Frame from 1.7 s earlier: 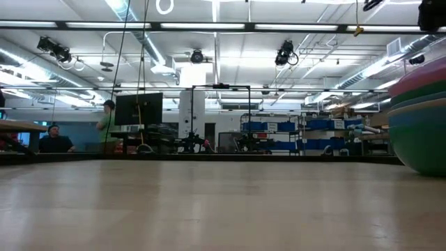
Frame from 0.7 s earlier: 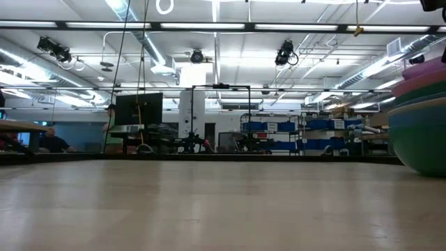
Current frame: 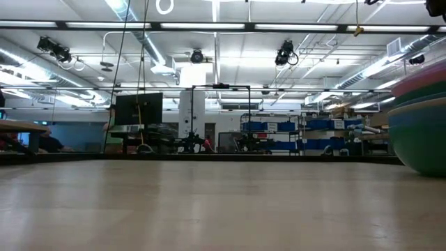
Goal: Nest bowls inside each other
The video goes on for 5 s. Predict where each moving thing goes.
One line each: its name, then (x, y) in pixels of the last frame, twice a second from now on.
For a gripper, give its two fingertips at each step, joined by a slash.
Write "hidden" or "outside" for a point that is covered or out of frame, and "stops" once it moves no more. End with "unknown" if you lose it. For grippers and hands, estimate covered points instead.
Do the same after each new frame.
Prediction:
stack of coloured bowls: (443, 119) (443, 119) (443, 119) (443, 119) (443, 119) (435, 121) (385, 124) (292, 128) (231, 130) stops
robot's right gripper: outside outside outside outside outside outside outside (319, 122)/(328, 122) (281, 32)/(282, 49) outside outside

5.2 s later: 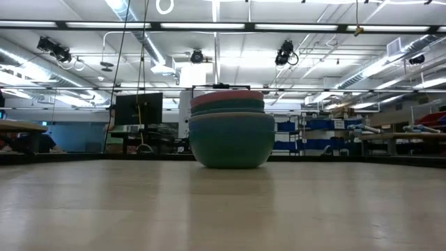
robot's left gripper: outside outside outside outside outside outside outside outside (101, 10)/(97, 4) (111, 58)/(106, 53) (112, 62)/(108, 58)
robot's right gripper: outside outside outside outside outside outside outside outside (353, 18)/(343, 31) (347, 55)/(338, 66) (349, 68)/(339, 79)

